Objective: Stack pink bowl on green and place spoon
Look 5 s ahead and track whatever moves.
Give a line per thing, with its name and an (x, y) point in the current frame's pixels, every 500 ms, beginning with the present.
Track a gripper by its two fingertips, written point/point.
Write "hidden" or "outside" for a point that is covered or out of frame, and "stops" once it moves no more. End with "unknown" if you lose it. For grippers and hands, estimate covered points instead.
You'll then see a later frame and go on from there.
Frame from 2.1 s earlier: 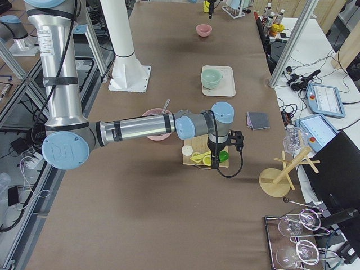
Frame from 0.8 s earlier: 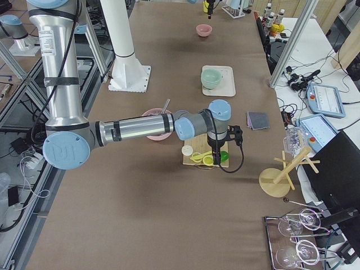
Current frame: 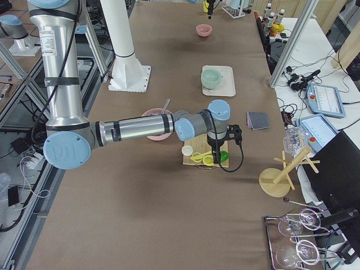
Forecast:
white spoon: hidden hidden hidden (208, 131) (208, 131) (208, 131) (208, 130) (209, 127) (211, 122) (216, 112) (220, 103)
robot's left gripper: (209, 14)/(208, 19) (210, 14)/(208, 19) (210, 14)/(208, 19) (210, 14)/(208, 19) (210, 14)/(208, 19) (210, 15)/(209, 20) (211, 16)/(209, 21) (212, 15)/(210, 20) (214, 16)/(213, 21) (212, 19)/(211, 24) (209, 24)/(208, 28)
robot's right gripper: (213, 146)/(215, 162) (213, 145)/(215, 161) (214, 134)/(215, 148) (214, 125)/(213, 138) (214, 127)/(213, 137) (212, 129)/(212, 136) (212, 131)/(211, 135) (214, 127)/(213, 129) (214, 125)/(213, 127) (220, 116)/(219, 119) (225, 102)/(224, 105)

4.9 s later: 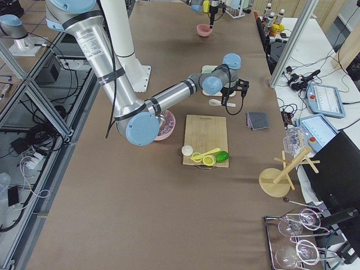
small pink bowl: (204, 30) (204, 30) (210, 31) (216, 32) (215, 45) (214, 59) (214, 67) (213, 69) (213, 72) stops
white spoon: (220, 103) (220, 100) (221, 100) (221, 99) (220, 100) (219, 100) (218, 101) (218, 100) (218, 92) (218, 85) (217, 82)
robot's left gripper: (209, 23)/(208, 28) (206, 24)/(206, 28) (205, 25)/(205, 28) (211, 28)/(211, 28) (218, 41)/(218, 42) (215, 59)/(215, 59) (212, 64)/(212, 64) (212, 66)/(212, 66) (211, 67)/(211, 70) (215, 44)/(216, 47) (215, 36)/(215, 39)
robot's right gripper: (224, 103)/(224, 105) (225, 101)/(224, 103) (225, 99)/(225, 101) (226, 99)/(225, 101) (223, 101)/(223, 103) (222, 102)/(222, 104) (223, 101)/(222, 103) (222, 101)/(222, 103) (223, 97)/(222, 99) (225, 82)/(224, 84) (226, 72)/(225, 75)

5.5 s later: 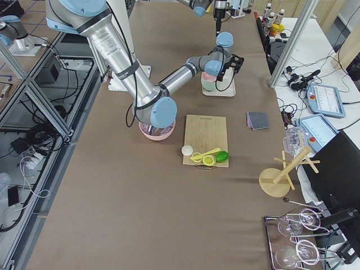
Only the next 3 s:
robot's left gripper: (215, 35)/(215, 38) (216, 31)/(216, 34) (216, 20)/(215, 23) (208, 9)/(206, 13) (205, 3)/(204, 7) (205, 0)/(204, 5) outside/(204, 4)
robot's right gripper: (227, 70)/(221, 80) (234, 78)/(228, 91) (233, 112)/(231, 128) (226, 143)/(229, 160) (223, 155)/(227, 173) stops

